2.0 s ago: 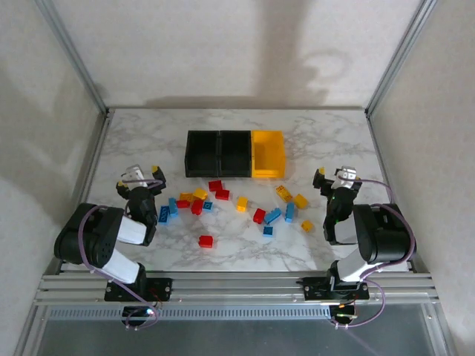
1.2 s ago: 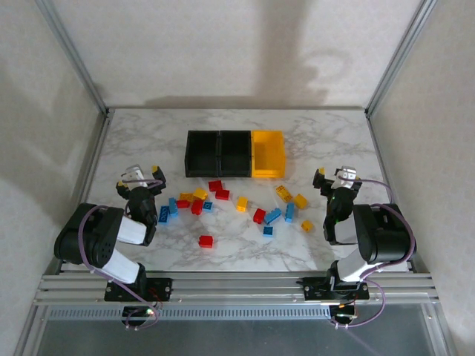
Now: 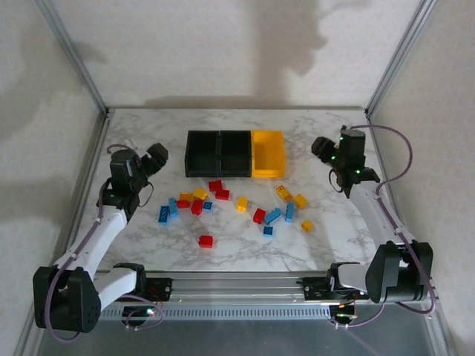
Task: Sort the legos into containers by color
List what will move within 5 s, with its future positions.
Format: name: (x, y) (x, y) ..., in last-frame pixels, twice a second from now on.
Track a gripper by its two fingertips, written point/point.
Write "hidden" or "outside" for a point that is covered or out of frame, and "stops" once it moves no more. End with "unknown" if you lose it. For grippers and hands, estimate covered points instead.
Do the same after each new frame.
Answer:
long blue lego brick: (289, 212) (289, 212) (288, 212) (289, 212) (286, 199) (279, 178) (272, 156) (264, 155) (264, 157) stops
robot's left gripper: (146, 159)/(161, 147) (182, 199)/(195, 192) (194, 207)/(208, 200) (197, 209)/(212, 202) (202, 208)/(217, 202) (205, 205)/(221, 200) (213, 188)/(229, 183) (209, 186)/(225, 180) (207, 188)/(223, 182) (205, 188)/(221, 181) (201, 193)/(217, 187)
robot's right gripper: (318, 143)/(330, 151) (287, 188)/(300, 193) (287, 209)/(298, 213) (286, 209)/(296, 212) (284, 209)/(295, 212) (288, 206)/(293, 208) (270, 155)/(275, 156) (262, 154)/(267, 155) (262, 157)/(266, 158) (260, 155)/(269, 157) (270, 160)/(279, 162)

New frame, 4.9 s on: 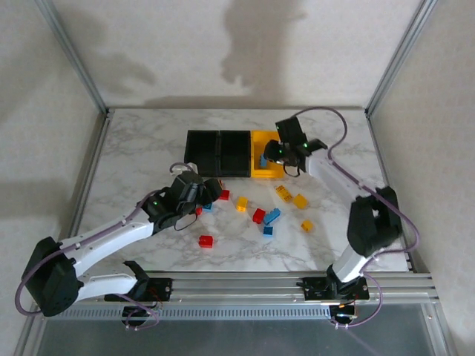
robot's left gripper: (200, 192)/(216, 185) (194, 199)/(209, 193) (165, 203)/(179, 195) (151, 218)/(163, 210) (154, 217)/(166, 208) (180, 201)/(193, 194) (231, 197)/(245, 196) (234, 202)/(250, 202) (240, 202)/(247, 202) (229, 171)/(236, 171) (230, 145)/(237, 144)
robot's right gripper: (269, 153)/(277, 156) (276, 188)/(284, 190) (272, 194)/(280, 196) (270, 195)/(278, 198) (269, 196)/(277, 198) (259, 198)/(269, 201) (285, 199)/(296, 205) (292, 206)/(302, 212) (291, 206)/(301, 212) (281, 200)/(291, 205) (267, 192)/(278, 195)

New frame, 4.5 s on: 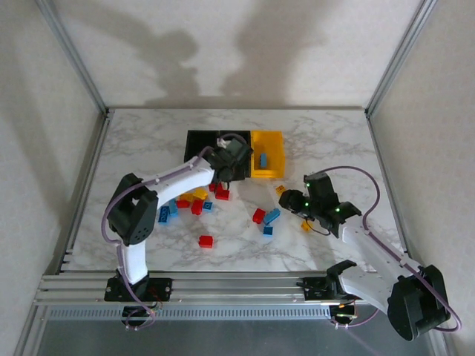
robot's left gripper: (229, 172)/(236, 172) (230, 144)/(237, 144) (229, 155)/(236, 154) (229, 153)/(240, 152) (224, 157)/(236, 156) (202, 189)/(216, 187) (187, 204)/(203, 203) (186, 203)/(201, 202) (191, 205)/(202, 204) (187, 206)/(197, 205) (190, 203)/(195, 202)
robot's right gripper: (282, 200)/(292, 205) (267, 192)/(277, 195) (272, 192)/(283, 196) (274, 192)/(286, 196) (275, 192)/(287, 196) (270, 194)/(281, 197) (267, 193)/(278, 197) (266, 193)/(278, 197) (266, 195)/(278, 198) (266, 196)/(277, 200) (260, 197)/(271, 200)

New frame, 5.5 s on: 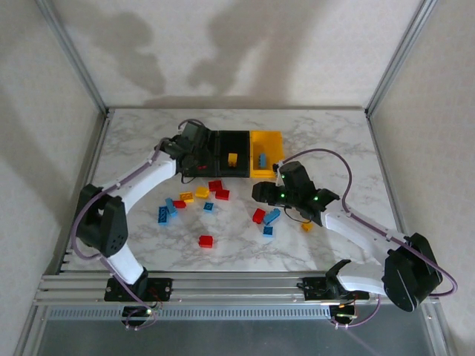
long blue lego brick: (272, 216) (272, 216) (272, 216) (272, 216) (272, 216) (272, 216) (273, 208) (274, 187) (275, 167) (273, 161) (271, 159)
robot's left gripper: (197, 158)/(203, 157) (198, 153)/(203, 152) (196, 157)/(206, 156) (194, 153)/(206, 151) (200, 183)/(213, 181) (213, 197)/(226, 196) (212, 198)/(225, 197) (213, 200)/(226, 199) (214, 199)/(226, 198) stops
robot's right gripper: (254, 192)/(265, 194) (257, 190)/(268, 192) (259, 191)/(271, 193) (260, 193)/(272, 195) (266, 198)/(280, 202) (271, 206)/(284, 213) (272, 210)/(281, 215) (278, 208)/(283, 211) (279, 165)/(283, 168) (267, 141)/(272, 142) (266, 150)/(272, 150)

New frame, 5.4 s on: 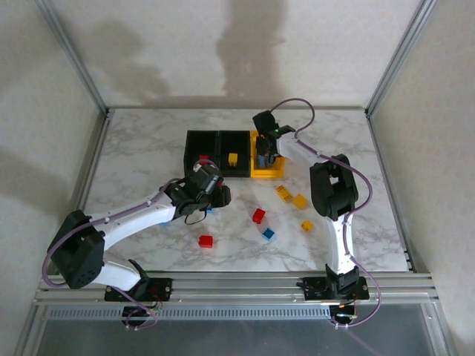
robot's left gripper: (213, 196)/(226, 195) (213, 197)/(226, 196) (210, 207)/(225, 206) (205, 210)/(220, 209) (205, 211)/(220, 209) (205, 211)/(219, 209) (209, 207)/(223, 205) (215, 194)/(229, 191) stops
robot's right gripper: (264, 149)/(274, 150) (272, 151)/(284, 153) (268, 200)/(284, 203) (257, 231)/(274, 234) (257, 234)/(272, 237) (258, 233)/(266, 234) (257, 207)/(265, 208) (265, 151)/(271, 153) (262, 142)/(268, 144) stops

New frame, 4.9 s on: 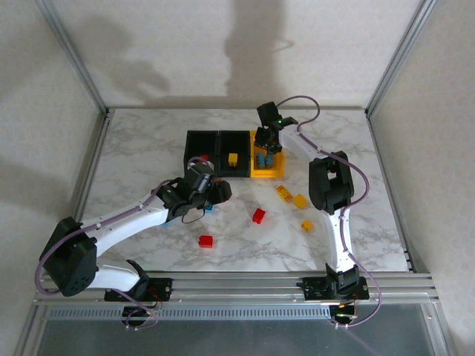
red lego brick: (206, 241) (206, 241) (206, 241) (206, 241) (206, 241) (206, 241) hidden hidden hidden hidden (199, 152)
robot's left gripper: (213, 193)/(227, 189) (212, 192)/(226, 189) (201, 192)/(215, 188) (197, 197)/(210, 193) (195, 225)/(213, 223) (197, 241)/(213, 241) (204, 219)/(214, 218) (192, 161)/(202, 159) (194, 145)/(203, 144) stops
robot's right gripper: (261, 144)/(268, 146) (259, 143)/(270, 147) (260, 139)/(272, 143) (263, 181)/(277, 184) (263, 197)/(277, 200) (257, 210)/(271, 212) (251, 216)/(264, 217) (249, 213)/(262, 214) (250, 210)/(263, 211) (253, 207)/(265, 209) (255, 207)/(267, 209)

